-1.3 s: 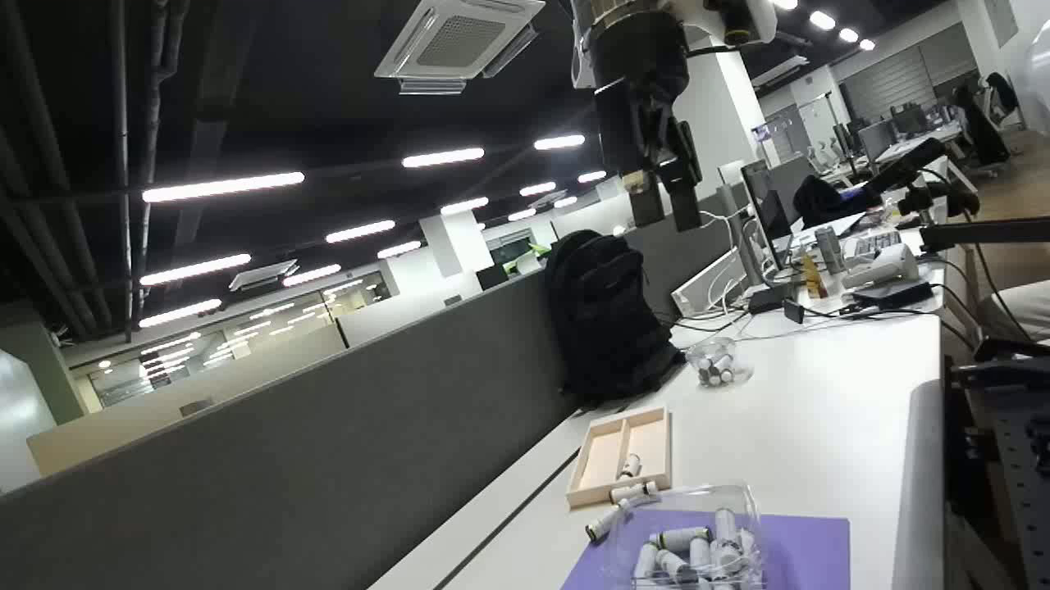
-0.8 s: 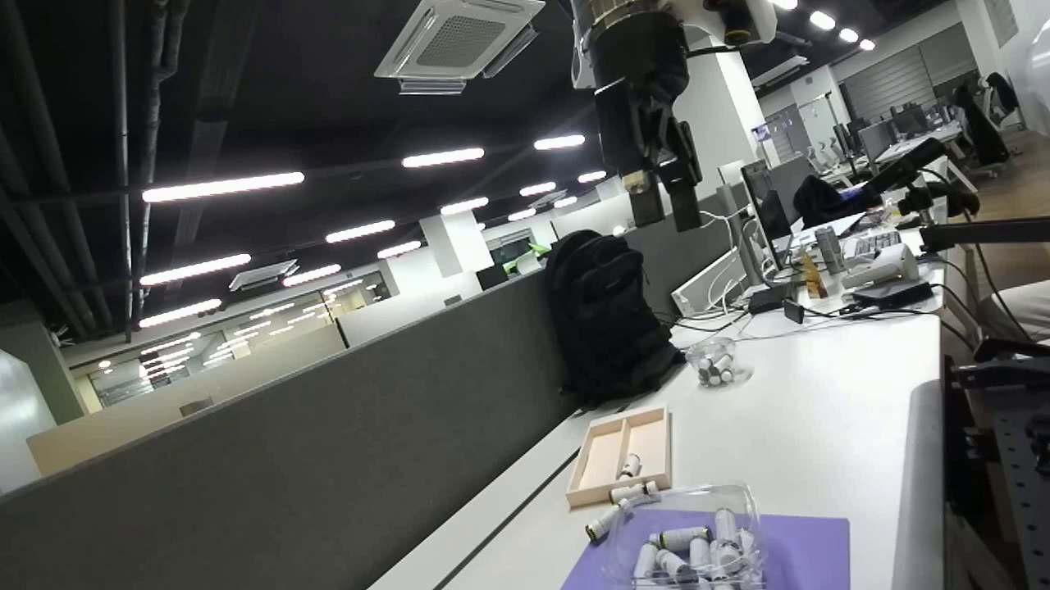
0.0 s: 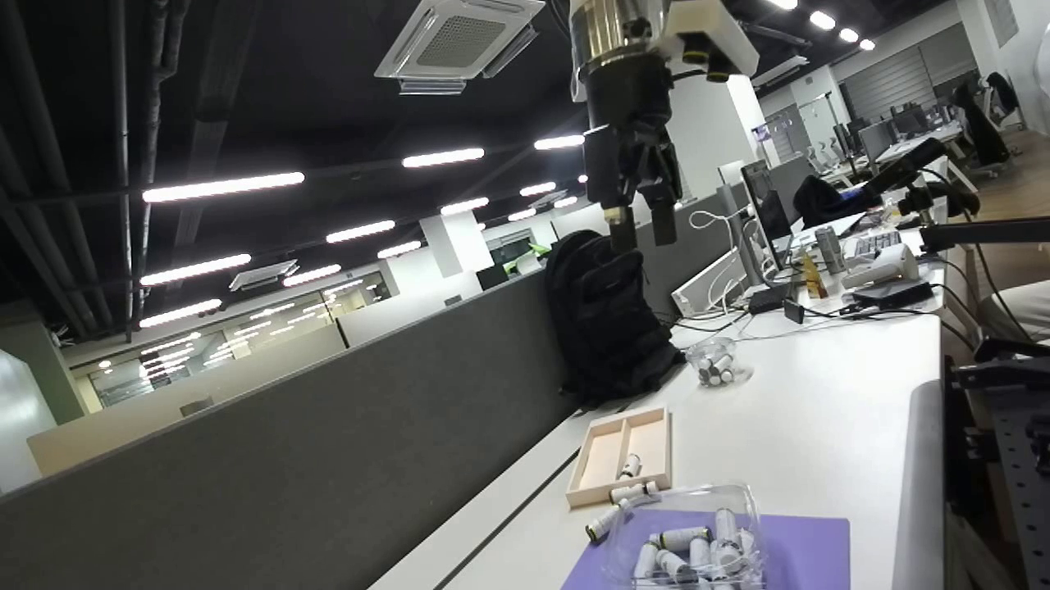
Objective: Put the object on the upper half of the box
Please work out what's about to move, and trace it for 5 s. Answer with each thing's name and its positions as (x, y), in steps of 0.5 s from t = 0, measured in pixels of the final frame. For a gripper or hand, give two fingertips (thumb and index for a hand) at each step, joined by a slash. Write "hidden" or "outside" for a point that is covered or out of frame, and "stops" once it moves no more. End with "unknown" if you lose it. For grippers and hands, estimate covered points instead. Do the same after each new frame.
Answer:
human hand: outside outside (994, 202)/(978, 213) (1020, 189)/(1008, 204) (1029, 200)/(1019, 214) (1023, 231)/(1012, 241) (1020, 246)/(1008, 254) (1019, 247)/(1006, 253) (1017, 247)/(1004, 252) (1020, 242)/(1007, 250) (1022, 238)/(1009, 247)
gripper: (665, 245)/(628, 251) (636, 295)/(610, 321) (611, 354)/(590, 382) (602, 360)/(581, 388) (617, 373)/(601, 403) (614, 408)/(610, 439) (595, 457)/(602, 487) (594, 482)/(608, 509) (601, 489)/(615, 514) (612, 505)/(619, 516) (605, 500)/(610, 508)

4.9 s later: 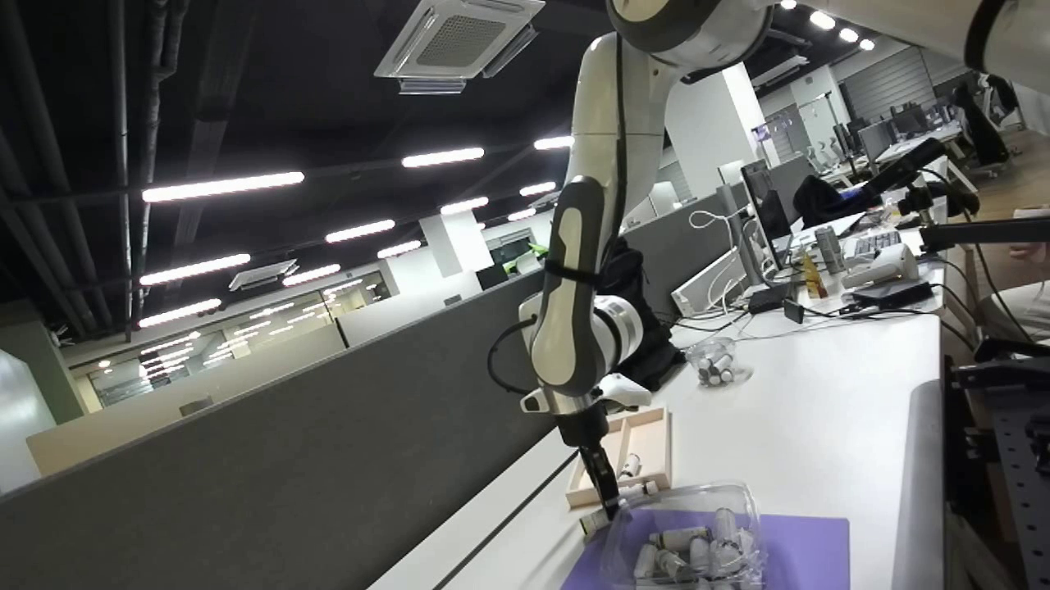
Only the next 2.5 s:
small white cylindrical bottle: (604, 518) (581, 464) (601, 447) (603, 455) (598, 471) (597, 474)
human hand: (1022, 238)/(1009, 247) outside (994, 249)/(981, 257) (997, 231)/(982, 241) (1000, 206)/(984, 218) (1010, 174)/(996, 187)
gripper: (611, 506)/(615, 513) (587, 457)/(589, 465) (609, 434)/(609, 442) (621, 451)/(618, 459) (610, 445)/(603, 461) (588, 413)/(573, 439)

